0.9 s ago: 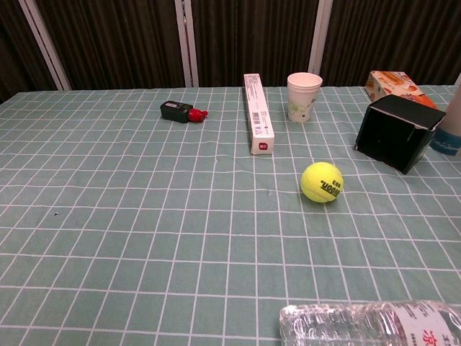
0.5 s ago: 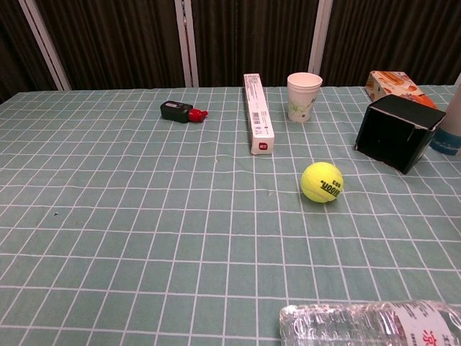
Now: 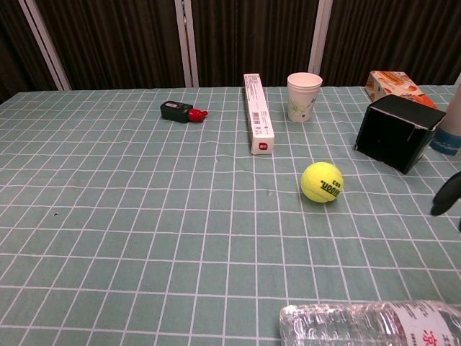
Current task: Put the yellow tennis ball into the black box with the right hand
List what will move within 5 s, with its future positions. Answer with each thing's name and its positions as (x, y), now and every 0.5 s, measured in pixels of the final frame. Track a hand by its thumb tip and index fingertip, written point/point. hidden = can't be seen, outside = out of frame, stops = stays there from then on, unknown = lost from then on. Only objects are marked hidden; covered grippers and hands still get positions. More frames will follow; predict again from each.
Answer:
yellow tennis ball: (322, 182) (322, 182) (322, 182) (321, 182) (320, 175) (322, 168) (322, 168) (324, 166) (334, 156) (356, 149) (383, 148)
clear plastic water bottle: (380, 334) (380, 334) (380, 333) (379, 330) (379, 328) (379, 327) (377, 323) (374, 314) (370, 300) (368, 292) (368, 292)
black five-fingered robot hand: (460, 263)/(432, 213) (417, 293)/(336, 215) (363, 233)/(315, 198) (334, 195)/(304, 180) (328, 186)/(303, 169) (325, 175)/(306, 158) (318, 165)/(299, 149) (316, 151)/(297, 135) (319, 140)/(306, 123) (329, 130)/(320, 113) (348, 135)/(339, 114)

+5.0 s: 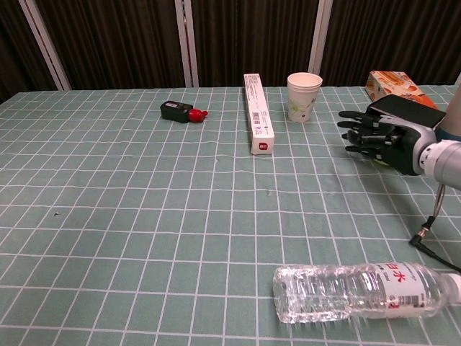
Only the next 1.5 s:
yellow tennis ball: (383, 148) (394, 136) (395, 139) (394, 141)
black five-fingered robot hand: (348, 135)/(339, 114) (375, 148)/(359, 126) (388, 148)/(366, 123) (413, 148)/(374, 115)

